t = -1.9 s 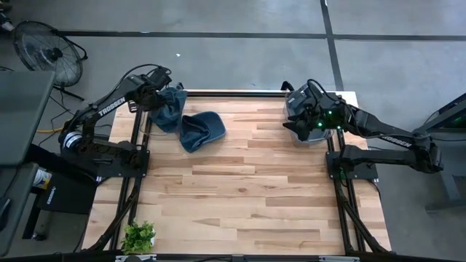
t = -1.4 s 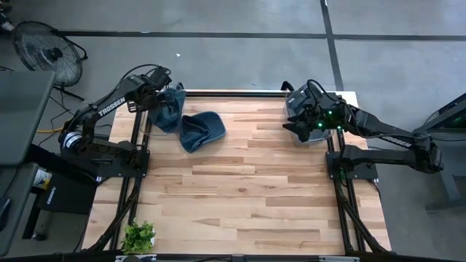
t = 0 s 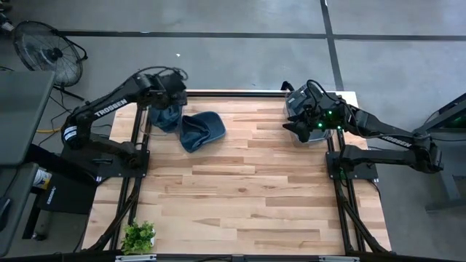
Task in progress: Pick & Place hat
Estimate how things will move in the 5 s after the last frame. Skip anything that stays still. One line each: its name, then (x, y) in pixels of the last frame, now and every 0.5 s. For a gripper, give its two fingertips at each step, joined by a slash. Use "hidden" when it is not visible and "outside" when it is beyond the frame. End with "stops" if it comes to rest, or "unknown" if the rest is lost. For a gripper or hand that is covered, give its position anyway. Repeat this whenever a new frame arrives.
robot's left gripper: (166, 102)/(166, 102) (162, 111)/(162, 111) (151, 109)/(151, 109) (156, 104)/(156, 104) (158, 104)/(158, 104) (162, 103)/(167, 103) (193, 117)/(200, 123) (199, 131)/(206, 138) (199, 132)/(208, 142) (197, 138)/(208, 148) (199, 140)/(209, 150)

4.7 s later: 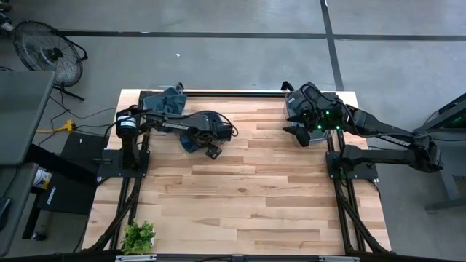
blue baseball cap: (201, 131) (200, 131) (206, 141) (233, 139) (235, 140) stops
robot's left gripper: (196, 140)/(207, 150) (201, 141)/(209, 149) (218, 152)/(219, 152) (247, 142)/(249, 142) (244, 142)/(252, 143) (244, 137)/(251, 139) (225, 127)/(229, 134) (220, 126)/(223, 142) (214, 132)/(216, 147) (223, 128)/(227, 143) (223, 125)/(227, 140)
robot's right gripper: (283, 129)/(286, 121) (283, 129)/(286, 120) (283, 129)/(286, 120) (287, 134)/(290, 125) (288, 136)/(292, 128) (287, 143)/(291, 134) (282, 147)/(284, 138) stops

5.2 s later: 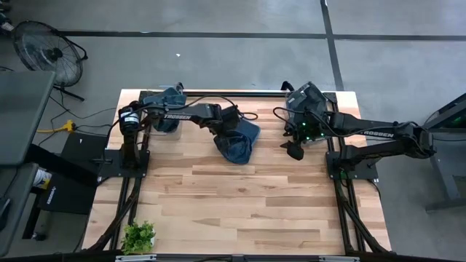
blue baseball cap: (237, 140) (237, 140) (237, 141) (237, 141) (233, 126) (220, 98) (194, 82) (177, 78) (168, 85) (162, 97) (164, 103)
robot's left gripper: (222, 125)/(226, 140) (221, 130)/(224, 144) (224, 132)/(226, 140) (225, 136)/(225, 136) (226, 121)/(226, 122) (205, 96)/(206, 96) (177, 82)/(177, 82) (162, 80)/(163, 80) (146, 81)/(146, 81) (145, 97)/(146, 97) (150, 107)/(150, 107)
robot's right gripper: (280, 147)/(283, 137) (279, 145)/(281, 135) (279, 145)/(281, 135) (279, 145)/(281, 135) (274, 139)/(278, 132) (269, 134)/(274, 127) stops

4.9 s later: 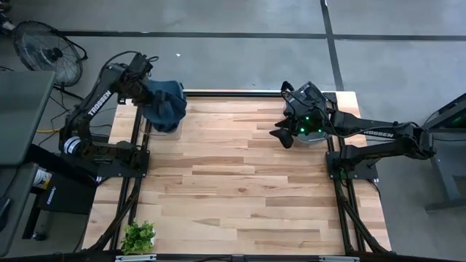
robot's left gripper: (150, 105)/(150, 105) (153, 111)/(154, 111) (147, 110)/(148, 110) (145, 111)/(149, 112) (142, 109)/(151, 110) (141, 108)/(148, 109) (152, 111)/(152, 111) (162, 108)/(162, 108) (170, 104)/(170, 104) (172, 110)/(172, 110) (173, 116)/(173, 116)

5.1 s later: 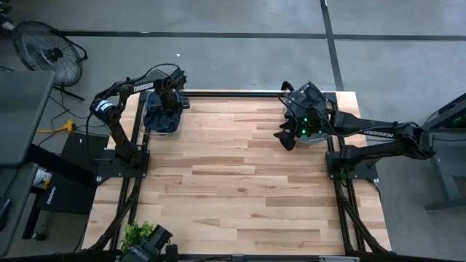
robot's left gripper: (173, 116)/(173, 116) (172, 110)/(172, 110) (171, 104)/(171, 104) (189, 102)/(189, 102) (209, 104)/(209, 104) (209, 107)/(209, 107) (198, 119)/(198, 119) (192, 130)/(192, 130) (185, 134)/(185, 134) (184, 137)/(184, 137) (185, 141)/(185, 141)
robot's right gripper: (274, 135)/(279, 128) (274, 136)/(278, 128) (274, 138)/(278, 130) (279, 136)/(283, 127) (291, 134)/(295, 126) (301, 133)/(304, 125) (304, 129)/(308, 120) (305, 122)/(310, 115) (304, 128)/(308, 120) (308, 128)/(310, 119) (310, 130)/(310, 118)

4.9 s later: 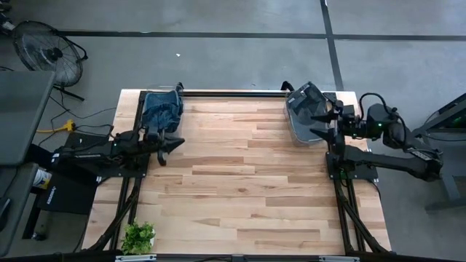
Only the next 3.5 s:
robot's right gripper: (309, 130)/(310, 119) (297, 138)/(295, 126) (296, 146)/(292, 135) (298, 149)/(294, 138) (299, 151)/(296, 140) (296, 153)/(294, 141) stops

